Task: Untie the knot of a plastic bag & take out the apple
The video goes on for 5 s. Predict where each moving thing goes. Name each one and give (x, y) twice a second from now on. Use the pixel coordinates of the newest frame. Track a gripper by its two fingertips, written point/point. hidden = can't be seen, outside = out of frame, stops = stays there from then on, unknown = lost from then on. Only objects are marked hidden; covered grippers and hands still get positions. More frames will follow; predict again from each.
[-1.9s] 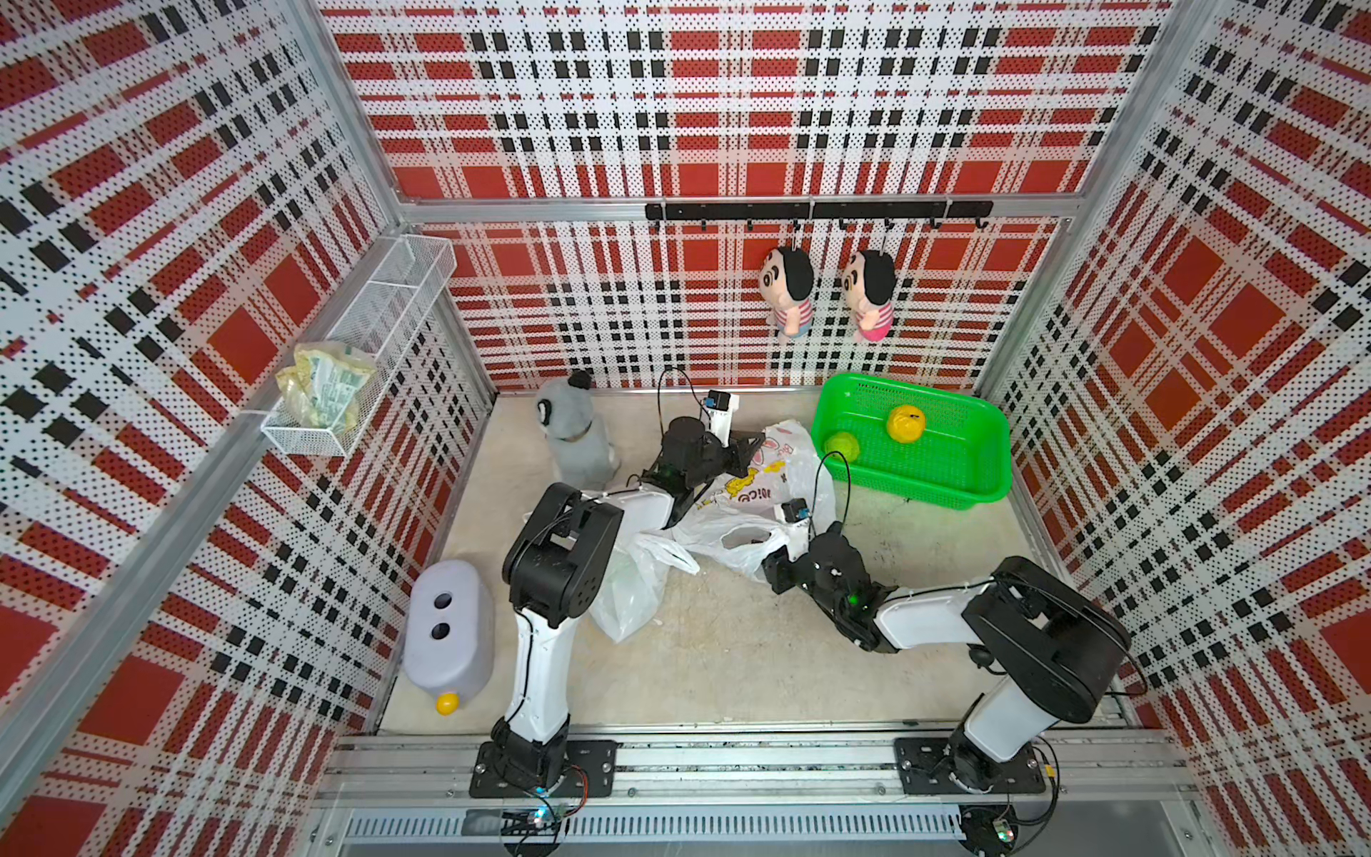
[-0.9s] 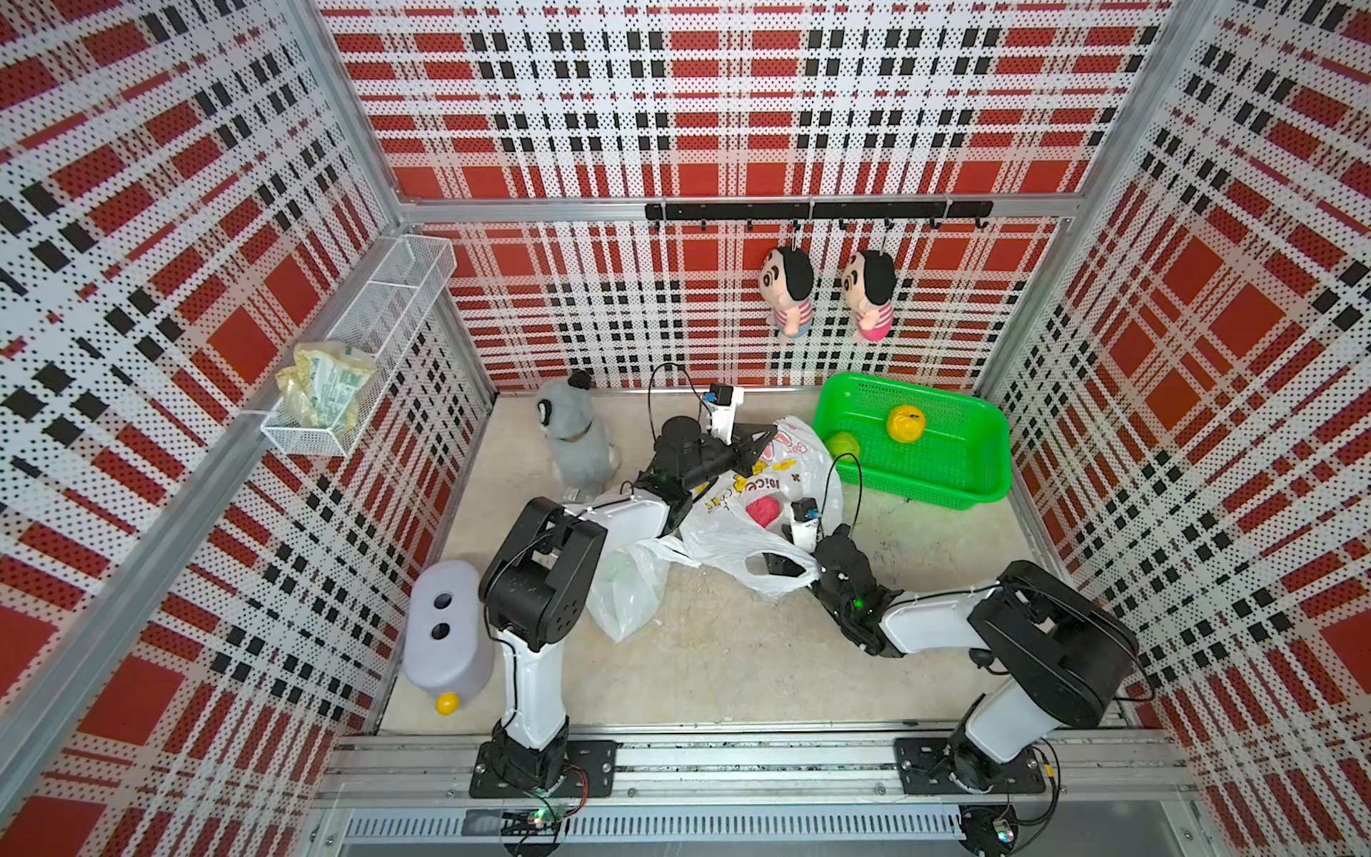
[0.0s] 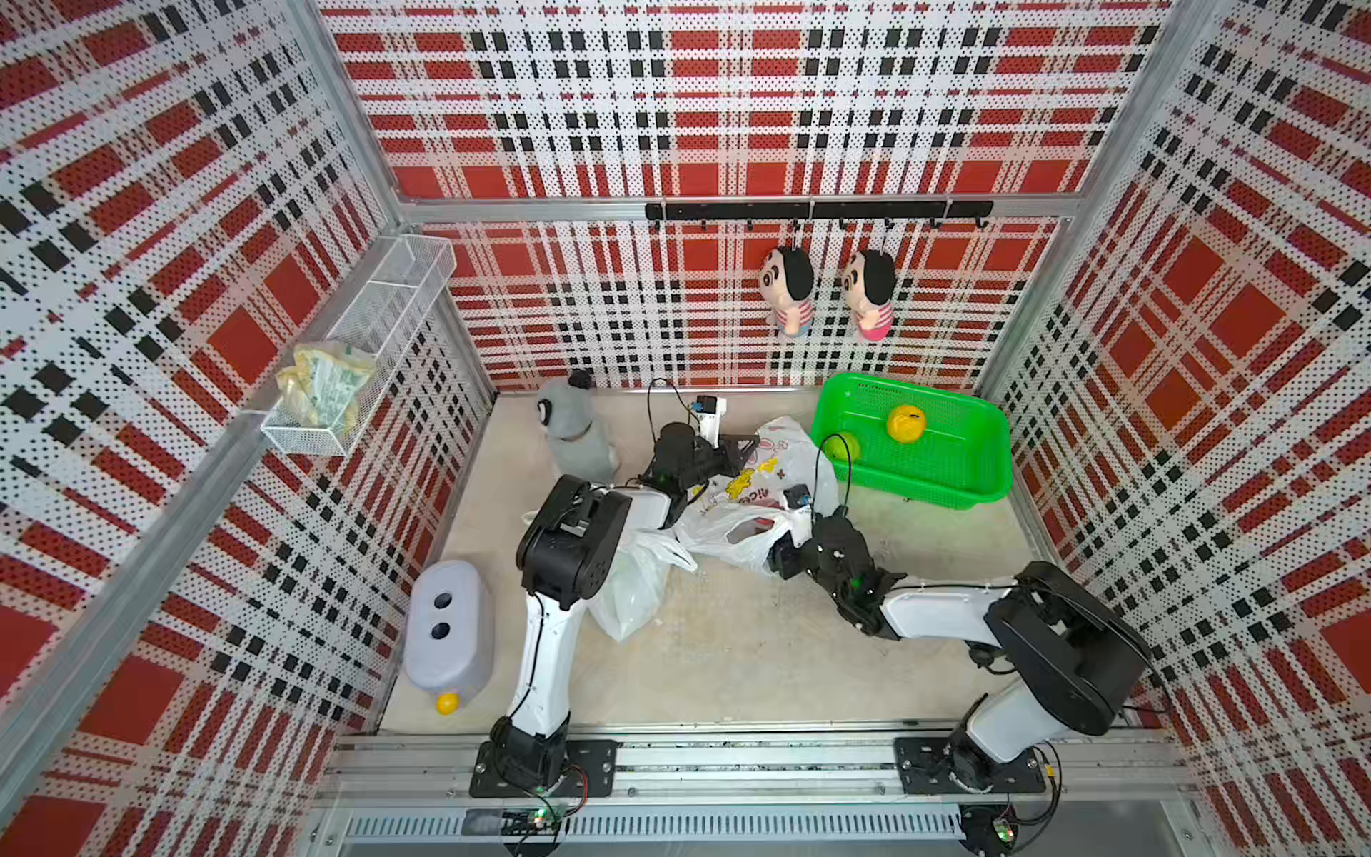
robot's right gripper: (759, 530)/(788, 517) (746, 506)/(782, 493) (744, 489)/(772, 481) (762, 512)/(776, 508) (775, 529)/(787, 525) (757, 525)/(792, 506) (770, 524)/(778, 520) (788, 475)/(789, 475) (763, 519)/(784, 500) (759, 536)/(779, 515) (760, 542)/(771, 530)

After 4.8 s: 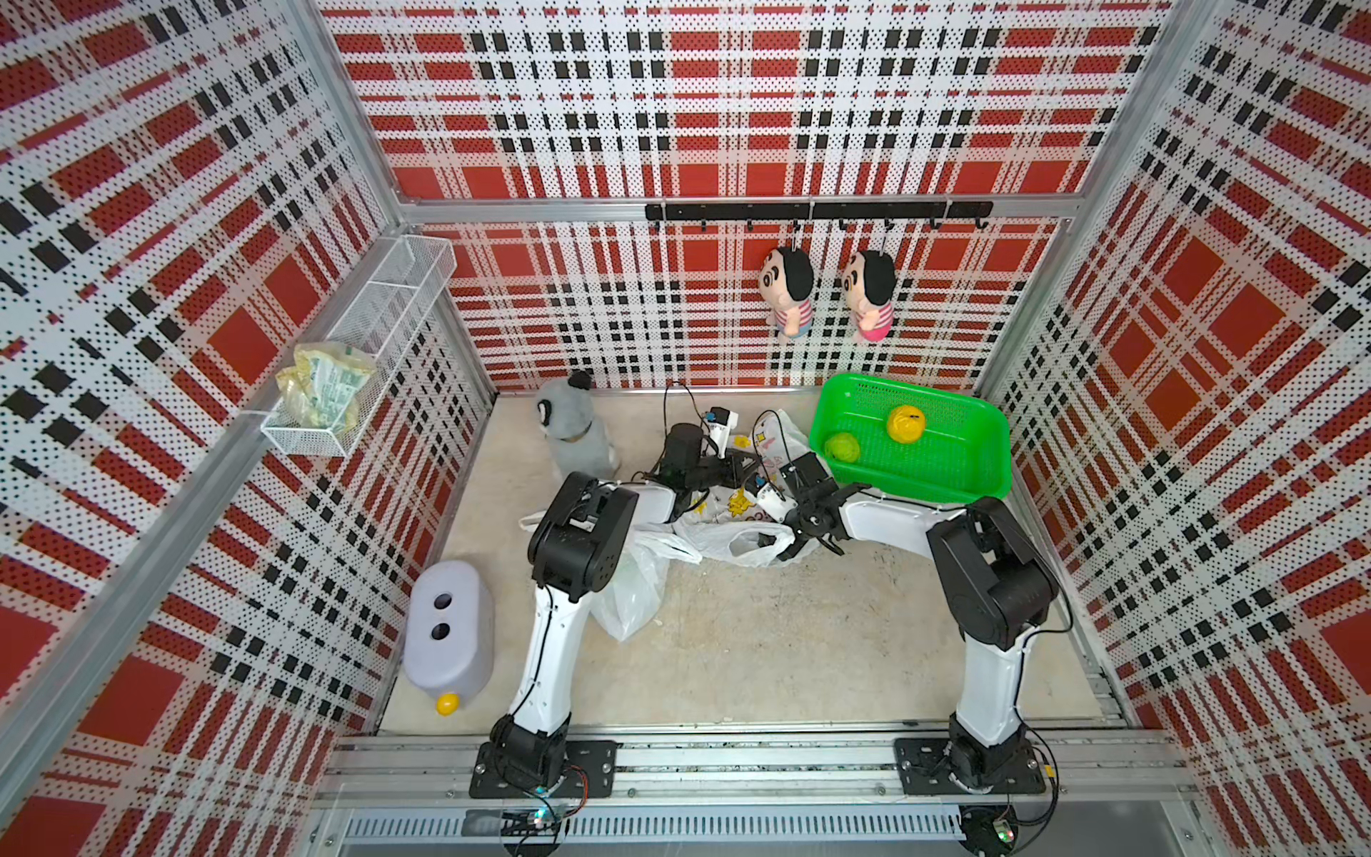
robot's right gripper: (760, 546)/(777, 527) (773, 523)/(774, 523) (796, 469)/(797, 468) (837, 467)/(872, 465) (773, 552)/(785, 540) (764, 537)/(779, 528) (766, 528)/(779, 522) (778, 548)/(790, 543) (766, 519)/(778, 514) (752, 497)/(774, 487) (734, 484)/(773, 467)

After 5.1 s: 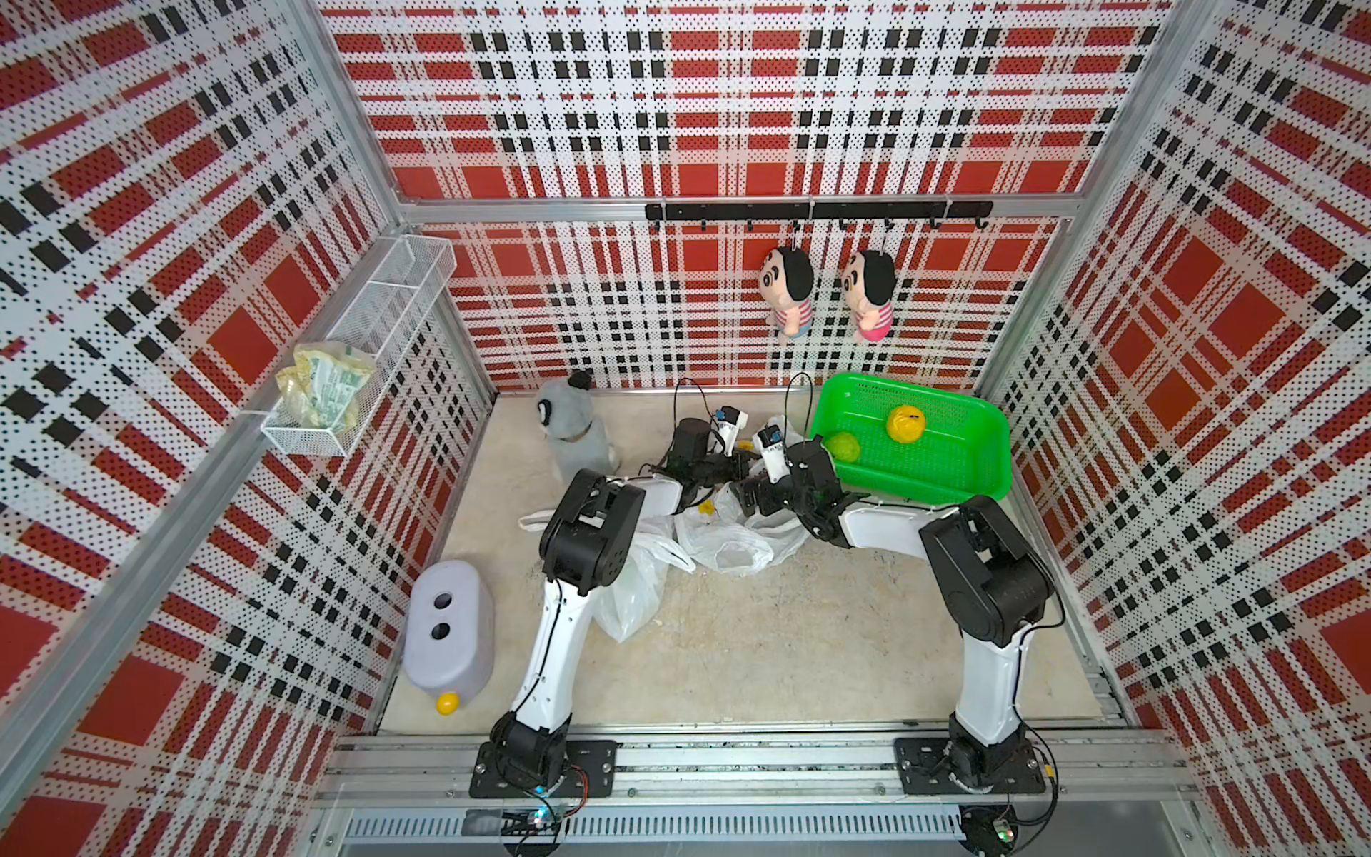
red apple: hidden hidden hidden (769, 508) (769, 509) hidden hidden (782, 501) (826, 465) (878, 427) (929, 451)
robot's left gripper: (769, 463)/(770, 463) (767, 464)/(768, 464) (765, 468)/(765, 468) (759, 473)/(760, 473) (760, 472)/(761, 472) (760, 472)/(761, 472) (759, 471)/(759, 471) (753, 469)/(754, 469) (750, 458)/(751, 458) (734, 430)/(738, 430) (695, 384)/(728, 386)
robot's right gripper: (735, 484)/(774, 467) (728, 486)/(769, 475) (752, 506)/(786, 493) (774, 504)/(798, 492) (752, 513)/(771, 503) (749, 507)/(784, 492) (751, 515)/(777, 503) (766, 499)/(793, 486) (810, 454)/(837, 447) (866, 403)/(896, 407) (845, 436)/(895, 434)

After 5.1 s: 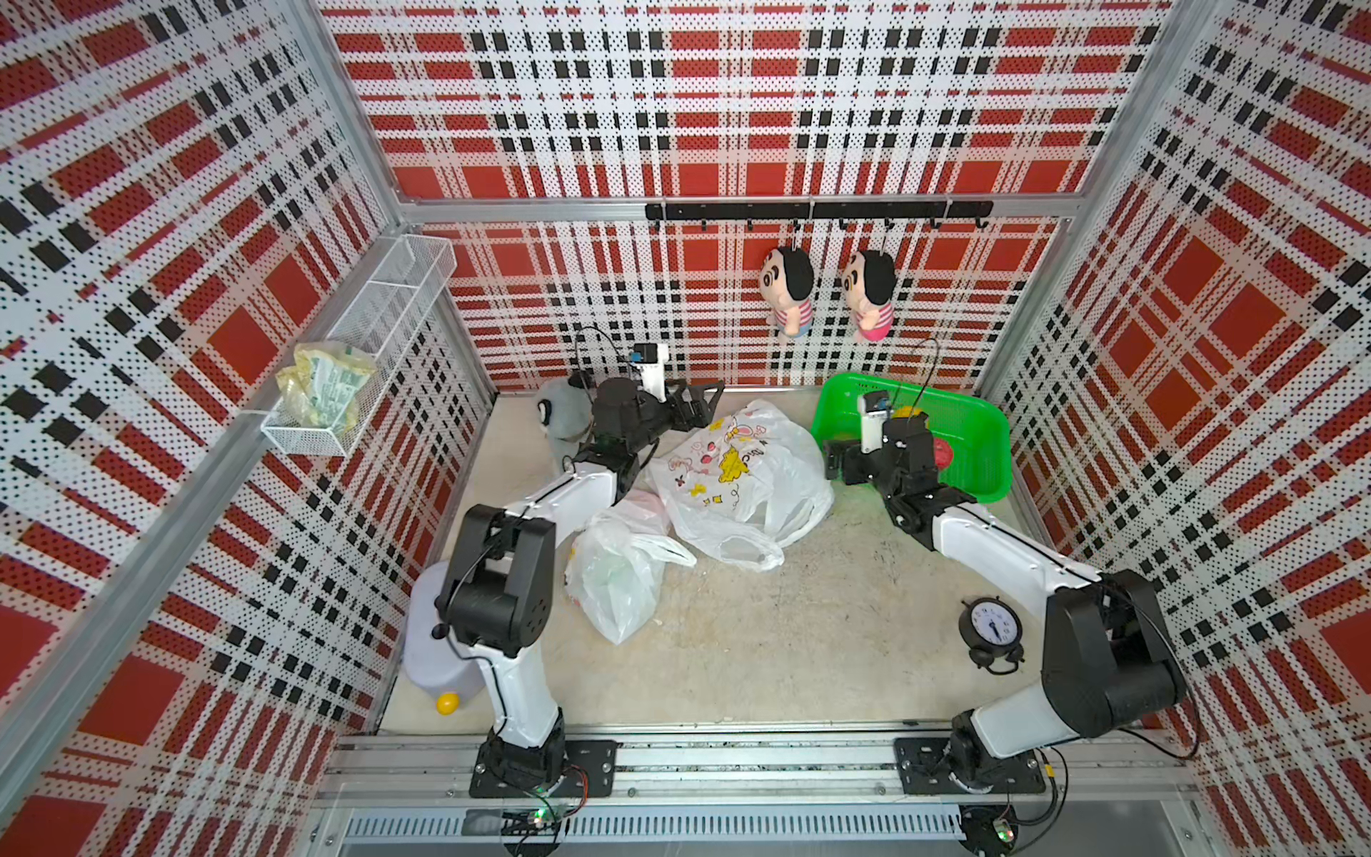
white plastic bag with colorful print: (741, 484) (719, 476) (710, 461) (707, 445) (709, 443) (709, 443) (709, 443) (709, 443) (711, 442) (720, 434) (720, 431)
plain white knotted plastic bag: (623, 568) (625, 566) (629, 566) (640, 568) (677, 581) (677, 583) (675, 581) (675, 579) (713, 585) (751, 582) (746, 575)
robot's left gripper: (686, 382)/(721, 385) (600, 471)/(649, 466) (577, 503)/(625, 492) (621, 534)/(648, 530) (702, 525)/(703, 525) (770, 518)/(771, 518) (690, 515)/(736, 532) (640, 541)/(679, 540) (732, 542)/(733, 543) (767, 549)/(768, 550) (717, 523)/(752, 562)
robot's right gripper: (823, 443)/(873, 436) (726, 485)/(750, 474) (705, 452)/(731, 445) (725, 456)/(767, 434) (737, 521)/(774, 490) (762, 529)/(803, 498) (752, 550)/(788, 516) (743, 553)/(778, 520) (762, 548)/(801, 514) (782, 563)/(819, 530) (776, 556)/(785, 549)

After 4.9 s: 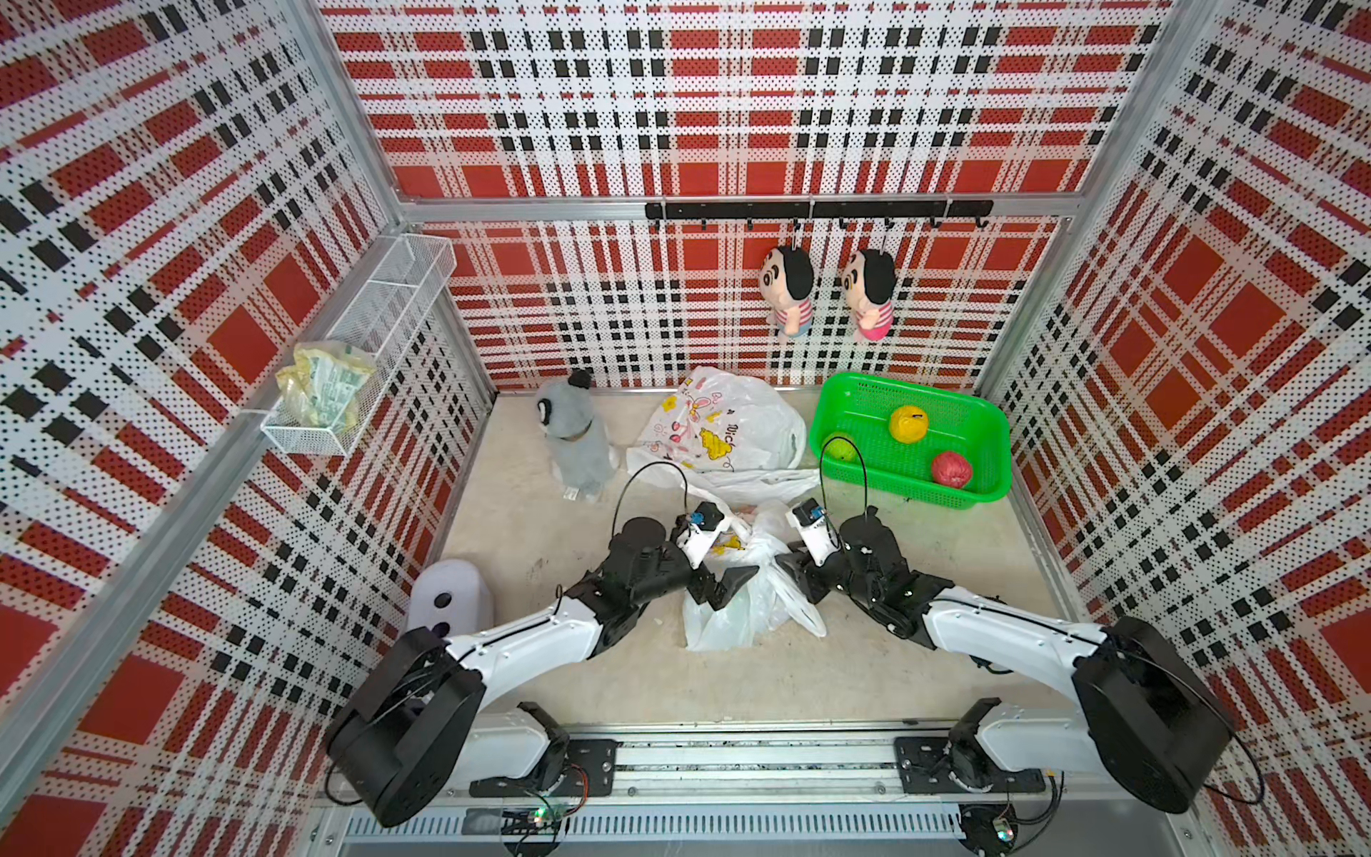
plain white knotted plastic bag: (745, 576) (748, 568) (756, 559) (762, 558) (765, 559) (766, 563) (766, 565) (762, 563) (760, 563) (757, 562) (765, 538)
robot's left gripper: (724, 528)/(756, 570) (693, 532)/(737, 561) (702, 540)/(744, 571) (745, 548)/(746, 549) (697, 536)/(704, 540) (710, 518)/(752, 553) (722, 545)/(727, 548) (715, 532)/(751, 570) (728, 527)/(754, 553) (745, 539)/(750, 546) (699, 500)/(699, 501)
robot's right gripper: (777, 560)/(790, 549) (777, 535)/(778, 534) (781, 523)/(782, 522) (788, 531)/(789, 531) (830, 543)/(831, 543) (780, 538)/(812, 514) (787, 534)/(789, 532) (793, 526)/(794, 526) (800, 525)/(801, 524) (802, 525)/(803, 524) (850, 496)/(851, 495)

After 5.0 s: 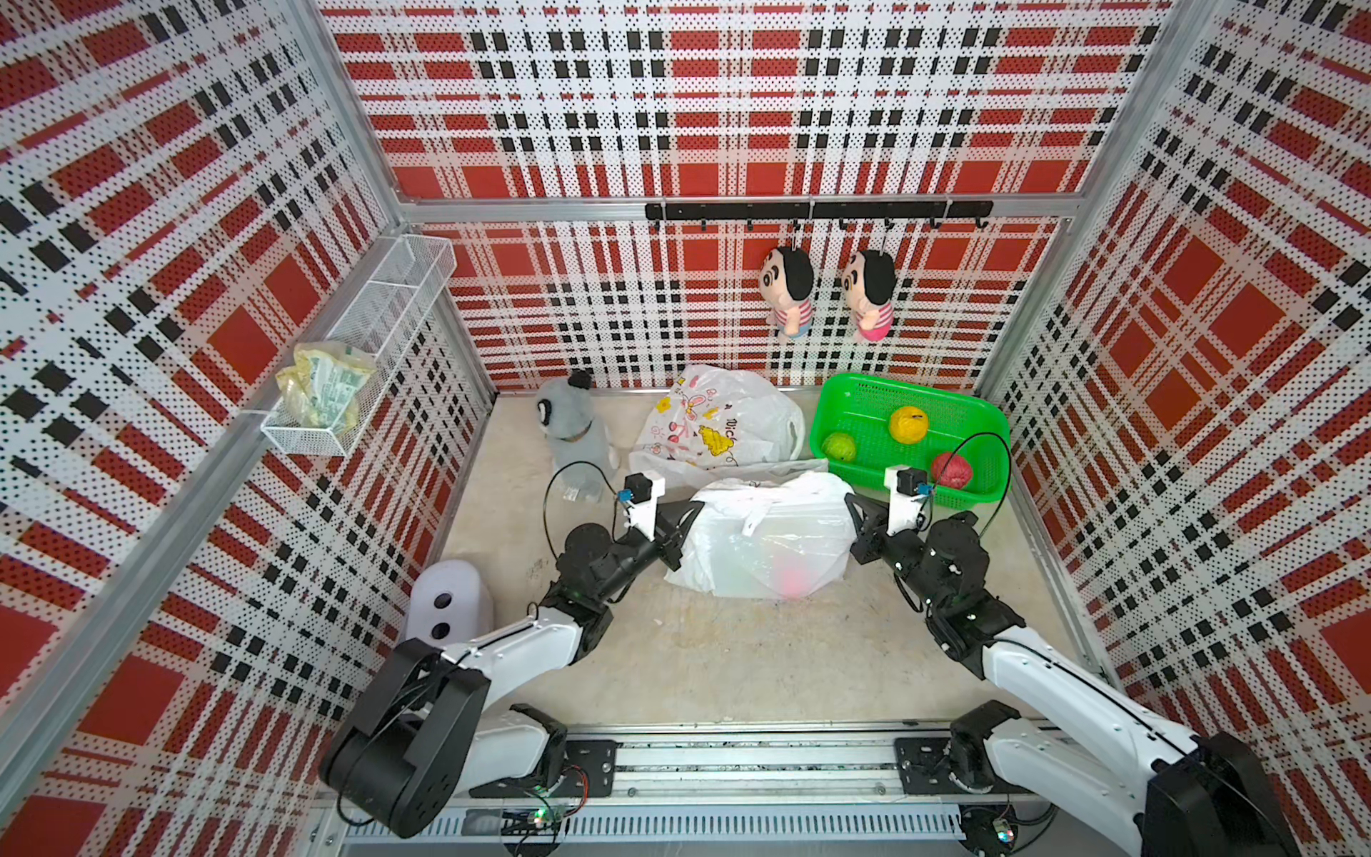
plain white knotted plastic bag: (765, 538) (756, 555) (760, 555) (758, 555) (760, 539) (766, 505) (765, 547) (765, 552) (763, 548) (747, 491) (739, 493)
robot's left gripper: (699, 500)/(699, 501) (686, 514)/(726, 544) (705, 512)/(745, 549) (699, 513)/(721, 532) (696, 506)/(732, 539) (715, 473)/(716, 474) (668, 526)/(692, 540) (669, 511)/(717, 538) (686, 527)/(728, 549) (696, 461)/(698, 462) (672, 557)/(704, 577)
robot's right gripper: (850, 496)/(851, 495) (799, 531)/(828, 511) (778, 512)/(805, 485) (766, 526)/(799, 485) (775, 481)/(776, 480) (785, 435)/(786, 434) (812, 507)/(831, 494) (798, 526)/(834, 498) (801, 510)/(826, 498) (789, 410)/(790, 410) (793, 546)/(794, 545)

